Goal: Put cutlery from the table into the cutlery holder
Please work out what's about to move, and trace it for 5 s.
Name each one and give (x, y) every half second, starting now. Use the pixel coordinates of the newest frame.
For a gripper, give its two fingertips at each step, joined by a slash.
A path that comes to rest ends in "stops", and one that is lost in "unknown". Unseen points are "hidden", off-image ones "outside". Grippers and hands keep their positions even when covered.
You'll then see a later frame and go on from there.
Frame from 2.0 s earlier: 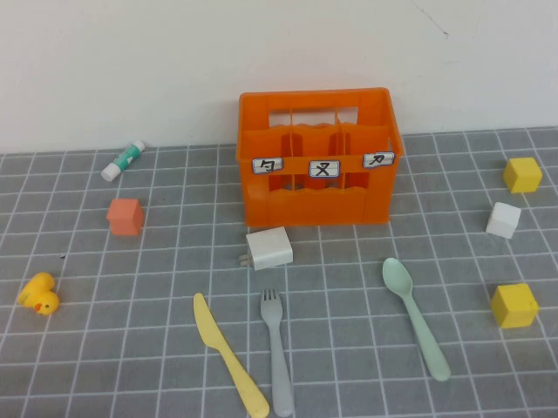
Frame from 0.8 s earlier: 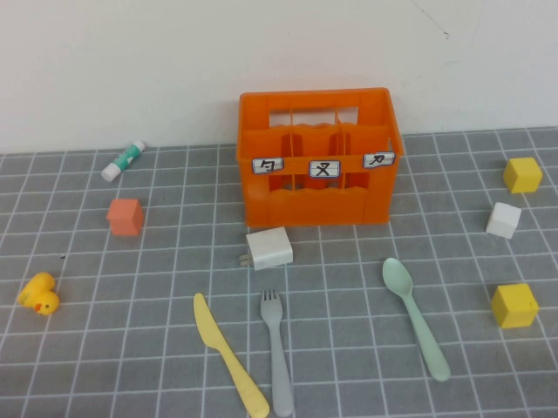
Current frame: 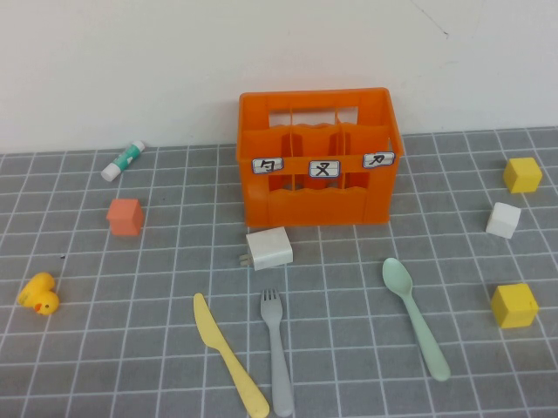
robot's left gripper: outside outside outside outside outside outside outside outside outside (100, 396)/(100, 396) (178, 330)/(178, 330)

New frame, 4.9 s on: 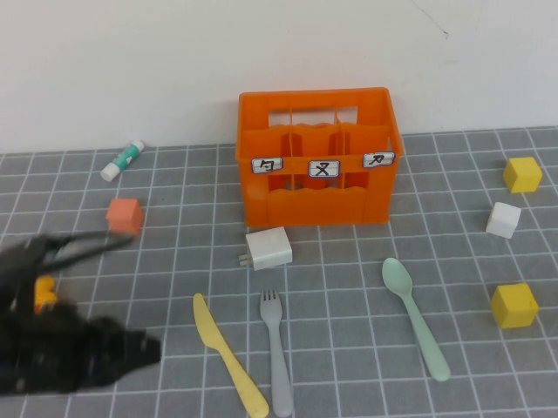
yellow plastic knife: (229, 354) (229, 354) (229, 354) (229, 354) (233, 352) (240, 349) (241, 346) (233, 345) (235, 319) (274, 204) (313, 88)
robot's left gripper: (163, 353)/(163, 353) (216, 358)/(217, 358) (221, 353)/(248, 352) (218, 359)/(253, 355) (221, 359)/(256, 356) (236, 351)/(269, 356) (223, 337)/(254, 344) (223, 344)/(243, 346) (230, 345)/(238, 347) (224, 316)/(232, 318) (287, 155)/(295, 156)

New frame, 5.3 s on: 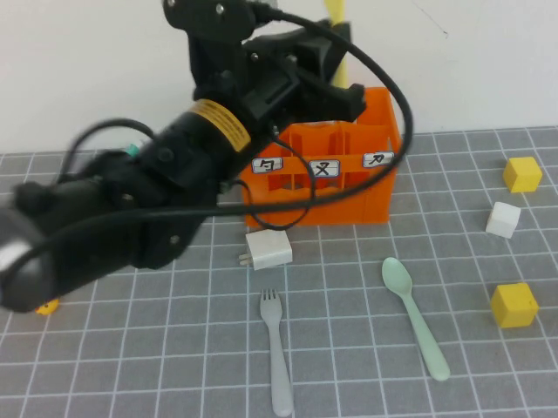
yellow plastic knife: (337, 19) (360, 63) (367, 81) (352, 96) (356, 110) (366, 111) (366, 111) (366, 111) (368, 113) (374, 118) (376, 126)
robot's left gripper: (346, 39)/(355, 40) (365, 105)/(373, 107) (379, 87)/(387, 89) (372, 93)/(398, 103) (354, 88)/(382, 98) (358, 54)/(359, 55) outside (14, 134)/(15, 134) (1, 196)/(1, 196) outside outside
robot's right gripper: outside outside outside outside outside outside outside (409, 137)/(409, 137) (379, 119)/(379, 119) (368, 143)/(368, 143) (382, 94)/(382, 94)

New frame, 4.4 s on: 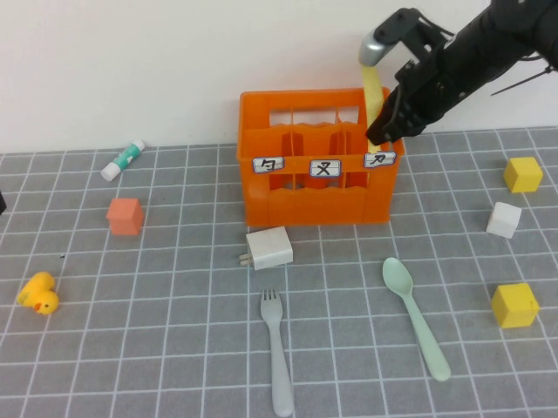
yellow plastic knife: (373, 117) (375, 125) (378, 133) stops
mint green spoon: (416, 318) (416, 318) (416, 318) (416, 318) (416, 318) (416, 318) (412, 319) (414, 317) (417, 313) (413, 284) (379, 215)
robot's left gripper: outside outside outside outside (4, 329)/(4, 329) (8, 337)/(8, 337) (8, 336)/(8, 336) (14, 333)/(14, 333) (103, 347)/(103, 347) (149, 357)/(149, 357) (145, 358)/(145, 358)
robot's right gripper: (373, 140)/(373, 140) (374, 126)/(374, 126) (461, 44)/(461, 44) (496, 255)/(496, 255) (421, 291)/(437, 272) (403, 322)/(427, 298) (390, 322)/(410, 297) (397, 316)/(410, 300) (398, 315)/(409, 301) (399, 308)/(405, 302) (385, 129)/(394, 122)

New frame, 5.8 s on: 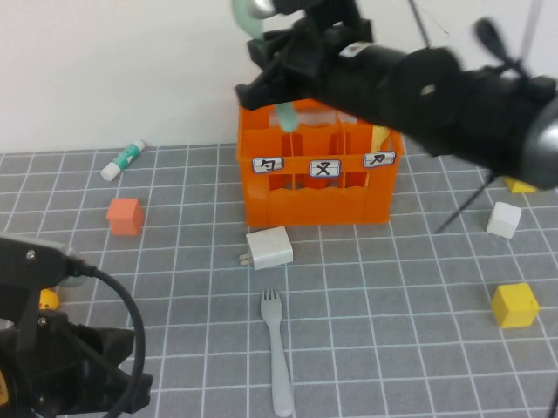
mint green spoon: (266, 57) (253, 76) (262, 125) (274, 152) stops
grey plastic fork: (276, 353) (276, 353) (276, 353) (276, 353) (276, 353) (276, 353) (276, 353) (276, 353) (275, 353) (268, 345) (278, 275)
robot's left gripper: (130, 344)/(130, 344) (127, 334)/(127, 334) (130, 328)/(130, 328) (143, 331)/(143, 331) (195, 330)/(195, 330) (274, 361)/(274, 361) (278, 351)/(302, 356) (272, 315)/(302, 321) (270, 320)/(297, 326) (268, 322)/(288, 326) (282, 237)/(303, 241)
robot's right gripper: (257, 46)/(267, 41) (246, 63)/(256, 59) (227, 94)/(244, 85) (217, 35)/(244, 14) (285, 30)/(286, 29) (532, 140)/(532, 140) outside outside outside stops

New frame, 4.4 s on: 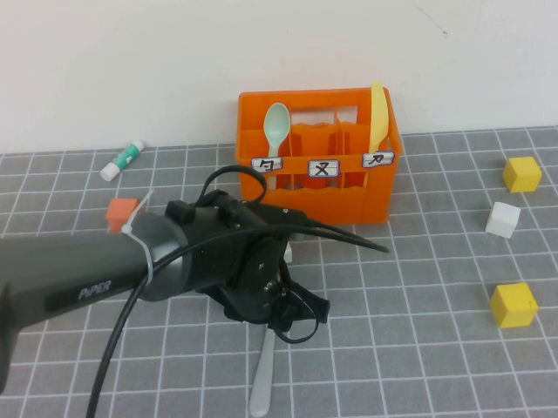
grey plastic fork: (268, 352) (271, 302) (319, 102) (307, 65) (307, 100) (306, 136) (306, 164) stops
robot's left gripper: (270, 322)/(290, 326) (274, 260)/(295, 264) (317, 66)/(339, 69) (309, 46)/(328, 51) (311, 85)/(340, 95) (289, 24)/(299, 28) (109, 104)/(110, 104) (43, 327)/(43, 327) outside outside outside

